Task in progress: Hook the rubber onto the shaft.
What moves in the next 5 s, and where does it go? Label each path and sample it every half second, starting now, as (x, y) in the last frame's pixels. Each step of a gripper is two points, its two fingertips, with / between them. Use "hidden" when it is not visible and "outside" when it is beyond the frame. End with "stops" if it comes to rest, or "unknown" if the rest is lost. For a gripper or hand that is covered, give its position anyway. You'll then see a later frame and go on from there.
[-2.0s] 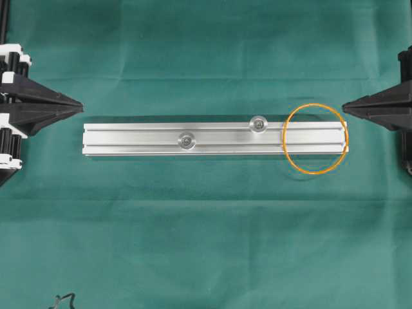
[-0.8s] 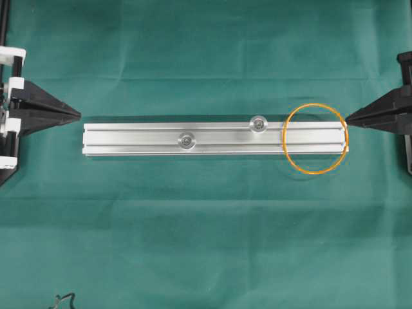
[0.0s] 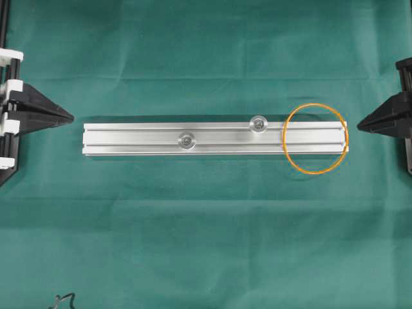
robot's right gripper: (359, 131)/(359, 130) (391, 135)/(391, 133) (395, 134)/(395, 132) (395, 145)/(394, 121) (396, 157)/(394, 109) (394, 157)/(392, 109) (367, 157)/(365, 109) (332, 158)/(331, 110) (329, 158)/(328, 110) (329, 158)/(328, 111) (326, 168)/(324, 122)

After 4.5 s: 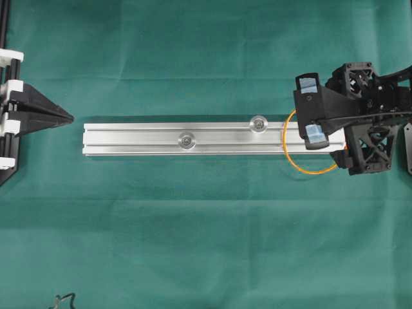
orange rubber band: (315, 138) (315, 138) (315, 138) (315, 138) (315, 138) (315, 139) (313, 142) (312, 142) (311, 142) (309, 137) (308, 127)
robot's right gripper: (329, 158)/(328, 111) (326, 169)/(324, 123) (321, 187)/(319, 144) (318, 199)/(315, 157) (316, 203)/(312, 162) (315, 202)/(312, 163) (314, 182)/(313, 179) (314, 182)/(313, 179) (315, 178)/(314, 175) (320, 163)/(319, 159) (323, 155)/(322, 152)

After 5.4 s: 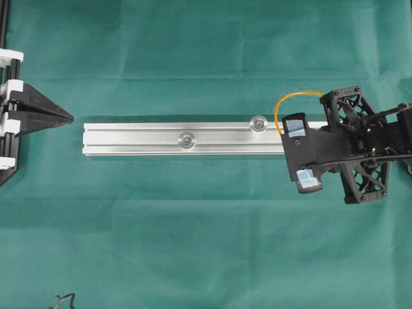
orange rubber band: (308, 127) (285, 129) (266, 126) (264, 127) (260, 135) (261, 135) (261, 135) (260, 141) (258, 147) (260, 153) (265, 160)
robot's right gripper: (322, 155)/(322, 151) (295, 156)/(295, 152) (278, 154)/(277, 151) (276, 154)/(276, 151) (270, 160)/(269, 157) (271, 162)/(271, 159) (271, 162)/(270, 159) (271, 166)/(271, 163) (269, 173)/(268, 170) (270, 183)/(269, 180) (273, 197)/(273, 194)

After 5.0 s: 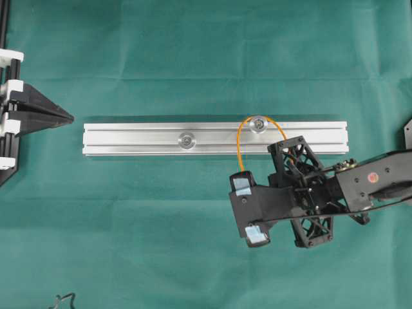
orange rubber band: (265, 160) (266, 162) (267, 163) (256, 161) (246, 158) (244, 156) (246, 155) (242, 149) (233, 143) (229, 139) (226, 137)
robot's right gripper: (273, 196)/(272, 193) (276, 205)/(275, 202) (275, 205)/(275, 202) (254, 212)/(255, 209) (229, 204)/(231, 201) (225, 200)/(227, 197) (230, 197)/(233, 195) (221, 190)/(224, 188) (199, 172)/(202, 171) (184, 160)/(187, 159) (175, 155)/(177, 154)

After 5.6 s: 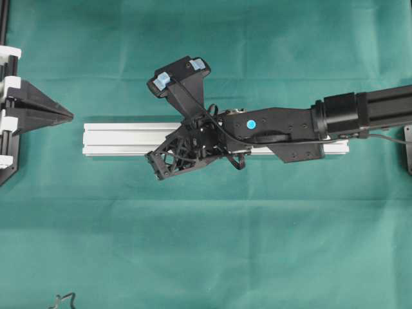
robot's right gripper: (170, 151)/(173, 150) (169, 150)/(172, 149) (169, 148)/(172, 147) (169, 149)/(171, 148) (175, 157)/(178, 156) (200, 159)/(202, 158) (211, 156)/(213, 155) (211, 156)/(214, 155) (197, 162)/(227, 146) (195, 164)/(229, 145) (194, 161)/(228, 140)

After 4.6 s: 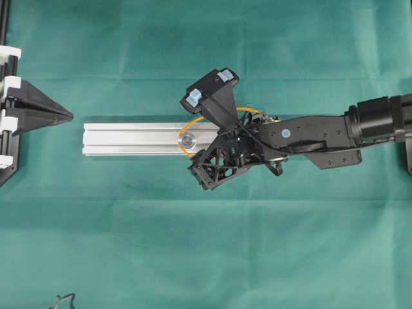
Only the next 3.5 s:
robot's right gripper: (195, 164)/(229, 145) (195, 159)/(229, 137) (204, 149)/(238, 125) (207, 151)/(237, 121) (232, 154)/(247, 111) (233, 154)/(247, 110) (252, 143)/(265, 98) (279, 138)/(290, 94)

